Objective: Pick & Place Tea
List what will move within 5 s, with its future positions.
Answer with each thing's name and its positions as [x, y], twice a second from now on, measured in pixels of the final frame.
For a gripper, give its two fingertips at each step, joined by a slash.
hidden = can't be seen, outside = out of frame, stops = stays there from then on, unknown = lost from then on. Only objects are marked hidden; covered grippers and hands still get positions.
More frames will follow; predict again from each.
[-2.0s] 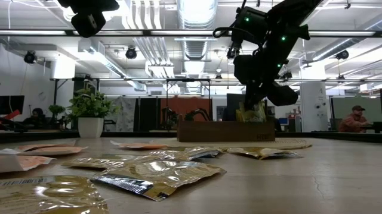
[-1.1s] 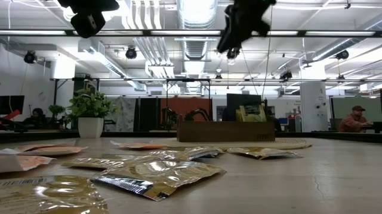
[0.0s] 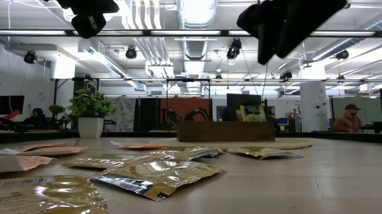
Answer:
gold and orange tea packet: [264, 153] [264, 153] [264, 153] [264, 153] [264, 153] [264, 153] [264, 152] [264, 152] [260, 118] [255, 76] [250, 33]
robot's right gripper: [278, 58]/[263, 63] [299, 92]/[278, 93] [303, 127]/[279, 125] [300, 133]/[277, 130] [288, 150]/[269, 146] [279, 149]/[262, 146] [281, 142]/[257, 138] [296, 152]/[270, 147] [298, 162]/[276, 158] [286, 152]/[285, 152] [268, 39]/[268, 39]

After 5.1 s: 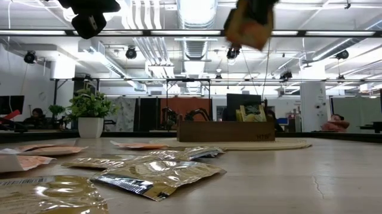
gold and orange tea packet: [249, 25] [239, 30] [230, 46] [218, 64] [219, 85] [224, 97] [226, 103] [224, 106] [225, 109] [225, 112] [226, 116]
robot's right gripper: [258, 21]/[258, 21] [240, 23]/[240, 23] [228, 42]/[228, 42] [220, 57]/[220, 57] [220, 83]/[220, 83] [229, 94]/[229, 94] [228, 99]/[228, 99] [227, 102]/[227, 102] [227, 104]/[227, 104] [227, 108]/[227, 108] [228, 107]/[226, 111]

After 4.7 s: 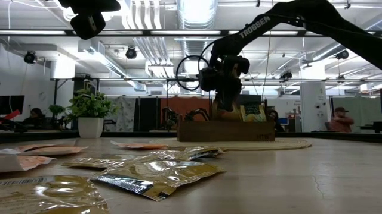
gold and orange tea packet: [226, 114] [226, 117] [226, 120] stops
robot's right gripper: [227, 108]/[227, 109] [228, 106]/[226, 112] [220, 99]/[218, 107] [226, 91]/[224, 96] [229, 71]/[226, 76] [238, 39]/[235, 45] [235, 69]/[232, 71] [234, 102]/[227, 101] [233, 115]/[226, 114] [230, 118]/[223, 116] [233, 124]/[227, 121]

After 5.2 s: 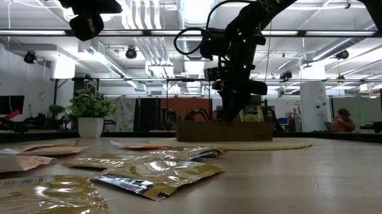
gold and orange tea packet: [224, 123] [223, 122] [222, 117] [222, 108] [222, 104] [222, 100] [219, 105] [220, 113] [222, 119] [221, 124] [219, 126]
robot's right gripper: [230, 121]/[226, 120] [226, 118]/[226, 118] [224, 112]/[224, 112] [229, 104]/[229, 104] [225, 98]/[225, 98] [226, 91]/[226, 91] [223, 103]/[223, 103] [223, 107]/[223, 107] [222, 112]/[222, 112] [223, 117]/[223, 117] [221, 119]/[220, 119]

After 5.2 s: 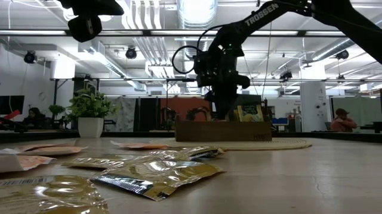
robot's left gripper: [123, 9]/[123, 9] [123, 8]/[123, 8] [123, 8]/[123, 8] [123, 8]/[123, 8] [124, 8]/[124, 8] [124, 6]/[124, 6] [127, 14]/[127, 14] stops
robot's right gripper: [222, 118]/[220, 119] [215, 99]/[212, 100] [212, 54]/[210, 59] [231, 24]/[227, 31] outside outside [285, 10]/[285, 10] [300, 11]/[300, 11] [302, 25]/[302, 26] [310, 31]/[310, 31] [314, 37]/[314, 37]

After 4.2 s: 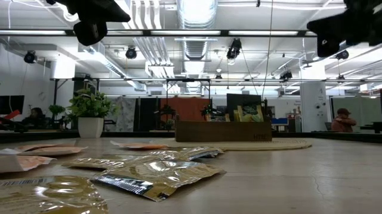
robot's left gripper: [129, 16]/[129, 16] [128, 17]/[128, 17] [134, 3]/[134, 3] outside outside outside outside [196, 32]/[198, 19] [183, 44]/[193, 21] [175, 85]/[193, 72] [177, 126]/[202, 120]
robot's right gripper: [307, 26]/[307, 26] [314, 32]/[314, 32] [314, 42]/[314, 42] stops

